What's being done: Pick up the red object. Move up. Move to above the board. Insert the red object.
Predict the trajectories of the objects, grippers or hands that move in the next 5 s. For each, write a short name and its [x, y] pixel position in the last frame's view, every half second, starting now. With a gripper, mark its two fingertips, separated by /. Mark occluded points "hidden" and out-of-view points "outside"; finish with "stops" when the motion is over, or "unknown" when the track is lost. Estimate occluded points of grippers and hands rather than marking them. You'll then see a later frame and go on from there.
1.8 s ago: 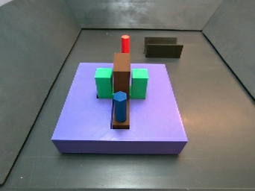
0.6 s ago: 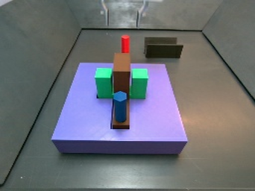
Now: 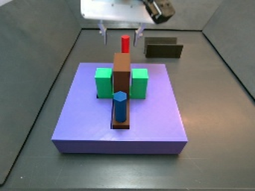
gripper: [134, 44]/[106, 42] [136, 49]/[108, 48] [138, 51]/[110, 50] [137, 50]/[109, 49] [136, 51]/[109, 50] [136, 50]/[109, 48] [136, 49]/[109, 47] [136, 50]/[109, 47] [128, 49]/[116, 48] [129, 50]/[117, 49] [131, 49]/[119, 48]

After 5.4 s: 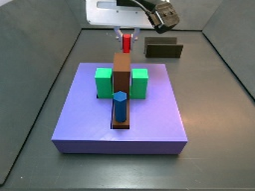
red cylindrical peg: [126, 50] [128, 29] hidden hidden hidden [130, 0] [126, 14] [121, 34] [121, 44] [121, 50] [124, 55]
gripper: [133, 48]/[120, 47] [135, 23]/[121, 23] outside outside outside outside [133, 6]/[113, 7] [130, 31]/[113, 31] [129, 42]/[113, 41] [129, 46]/[112, 45] [132, 51]/[116, 50]

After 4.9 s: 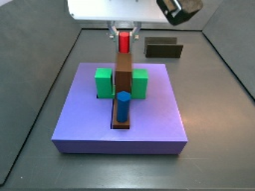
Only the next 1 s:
red cylindrical peg: [124, 53] [123, 59] [122, 66]
gripper: [132, 50]/[116, 49] [130, 57]/[115, 56] [129, 63]/[114, 62]

